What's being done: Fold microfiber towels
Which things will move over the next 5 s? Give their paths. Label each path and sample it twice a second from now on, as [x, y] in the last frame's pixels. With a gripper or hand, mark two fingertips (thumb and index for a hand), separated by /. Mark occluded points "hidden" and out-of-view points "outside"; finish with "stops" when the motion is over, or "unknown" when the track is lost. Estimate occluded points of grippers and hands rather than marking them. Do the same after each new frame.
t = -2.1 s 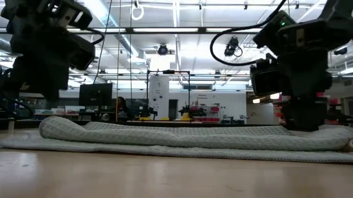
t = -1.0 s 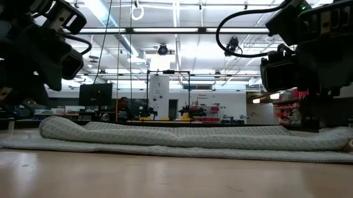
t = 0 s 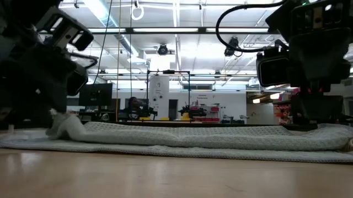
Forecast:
grey waffle-weave towel: [189, 140] [189, 140] [189, 140] [189, 140] [189, 140] [190, 140] [191, 139] [188, 134] [190, 135] [188, 140] [181, 142]
robot's left gripper: [46, 127]/[59, 113] [44, 122]/[55, 110] [48, 123]/[59, 111] [47, 126]/[58, 115] [52, 127]/[63, 116] [64, 122]/[64, 121] [70, 115]/[70, 115] [46, 97]/[46, 97] outside [34, 105]/[36, 101] [85, 107]/[93, 96]
robot's right gripper: [314, 83]/[313, 120] [328, 102]/[329, 135] [342, 96]/[341, 130] [320, 100]/[322, 129] [329, 118]/[329, 125] [329, 123]/[329, 123] [331, 124]/[331, 124] [345, 97]/[345, 97] outside [345, 65]/[333, 97] [282, 80]/[281, 113]

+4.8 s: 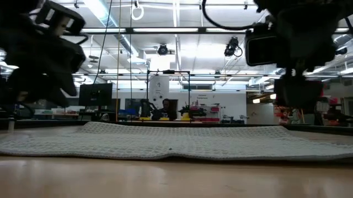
robot's left gripper: [65, 105]/[72, 95] [110, 102]/[117, 91] [102, 109]/[109, 100] [108, 118]/[115, 108] [103, 124]/[111, 114] [108, 124]/[115, 115] [112, 130]/[120, 119] [103, 130]/[110, 118] [104, 131]/[111, 120] [105, 132]/[113, 121] [109, 131]/[112, 125]
robot's right gripper: [298, 63]/[292, 106] [269, 84]/[269, 112] [267, 90]/[268, 117] [270, 101]/[271, 125] [282, 114]/[281, 137] [270, 112]/[270, 137] [272, 113]/[272, 135] [279, 112]/[277, 137] [261, 117]/[261, 138] [244, 113]/[243, 137] [253, 137]/[253, 138]

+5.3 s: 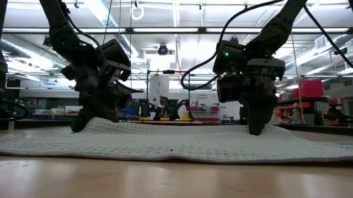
grey waffle-weave towel: [181, 142] [182, 142] [182, 143] [184, 143] [193, 142] [195, 142] [195, 142] [192, 139] [188, 134] [188, 129] [195, 124]
robot's left gripper: [113, 130]/[113, 130] [114, 117]/[116, 111] [113, 125]/[121, 110] [109, 134]/[118, 120] [122, 130]/[130, 118] [130, 122]/[137, 110] [126, 132]/[132, 120] [120, 134]/[124, 125] [123, 130]/[123, 130] [127, 100]/[127, 99] [115, 99]/[115, 99]
robot's right gripper: [256, 140]/[256, 140] [260, 137]/[259, 140] [263, 125]/[259, 142] [263, 127]/[259, 141] [264, 123]/[260, 141] [264, 126]/[261, 140] [265, 122]/[261, 141] [263, 130]/[260, 141] [267, 142]/[267, 142] [264, 127]/[264, 127] [245, 89]/[245, 89]

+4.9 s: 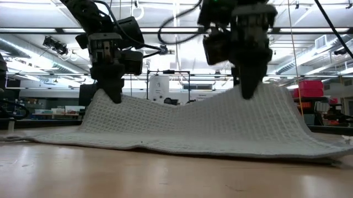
grey waffle-weave towel: [197, 126] [183, 114] [186, 114] [189, 113] [192, 112] [191, 116] [191, 119] [190, 122] [190, 126] [184, 134] [173, 141]
robot's left gripper: [117, 103]/[117, 103] [108, 84]/[108, 84] [86, 100]/[86, 100] [84, 98]/[84, 97] [79, 93]/[79, 92] [73, 112]/[73, 111] [72, 114]/[72, 114] [74, 113]/[73, 112] [75, 114]/[73, 110] [73, 116]/[71, 103] [85, 86]/[82, 65]
robot's right gripper: [249, 99]/[249, 99] [255, 88]/[255, 88] [245, 85]/[245, 85] [245, 78]/[245, 78] [256, 76]/[256, 76] [253, 107]/[253, 107] [248, 106]/[248, 106] [246, 105]/[247, 107] [248, 104]/[249, 109] [257, 103]/[260, 133] [257, 103]/[261, 134]

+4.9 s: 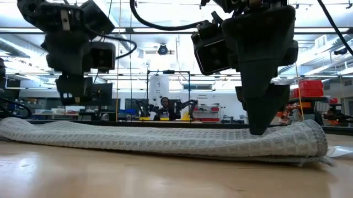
grey waffle-weave towel: [173, 141] [173, 141] [173, 141] [173, 141] [173, 141] [173, 141] [161, 140] [159, 140] [158, 140] [142, 123] [120, 114]
human hand on the left: outside outside outside outside outside outside outside [63, 113]/[62, 117] [135, 117]/[132, 122] [200, 115]/[197, 120] [253, 116]/[251, 122]
robot's left gripper: [79, 96]/[76, 76] [96, 69]/[94, 48] [87, 65]/[89, 42] [31, 112]/[30, 99] [4, 130]/[0, 117] [4, 131]/outside [26, 125]/[23, 112] [35, 131]/[35, 128] [41, 129]/[41, 129] stops
robot's right gripper: [256, 101]/[260, 134] [238, 105]/[249, 134] [266, 112]/[272, 136] [294, 84]/[296, 116] [339, 86]/[335, 119] [274, 133]/[301, 162] [248, 127]/[275, 156] [253, 129]/[278, 156] [249, 126]/[273, 154] [213, 102]/[215, 104] [159, 57]/[160, 58]

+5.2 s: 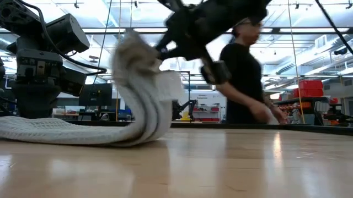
grey waffle-weave towel: [110, 113] [88, 112] [84, 110] [80, 109] [73, 112] [66, 115] [63, 117] [58, 119] [54, 123] stops
human hand on the left: [271, 117]/[269, 123] [344, 114]/[345, 119] outside outside outside outside outside outside [350, 122]/[347, 126] [352, 118]/[351, 122] outside
robot's left gripper: [42, 129]/[42, 129] [41, 134]/[41, 134] [44, 134]/[44, 134] [45, 134]/[45, 134] [45, 133]/[45, 133] [44, 133]/[44, 133] [45, 134]/[45, 134] [42, 132]/[43, 127] [41, 115]/[45, 110] [32, 97]/[37, 89] [17, 105]/[21, 98]
robot's right gripper: [148, 64]/[148, 65] [111, 67]/[111, 68] [88, 74]/[89, 75] [88, 71]/[88, 72] [83, 64]/[84, 64] [46, 80]/[46, 81] [53, 92]/[54, 93] [50, 85]/[68, 106] [43, 67]/[64, 96] [50, 65]/[73, 94] [83, 61]/[113, 86]

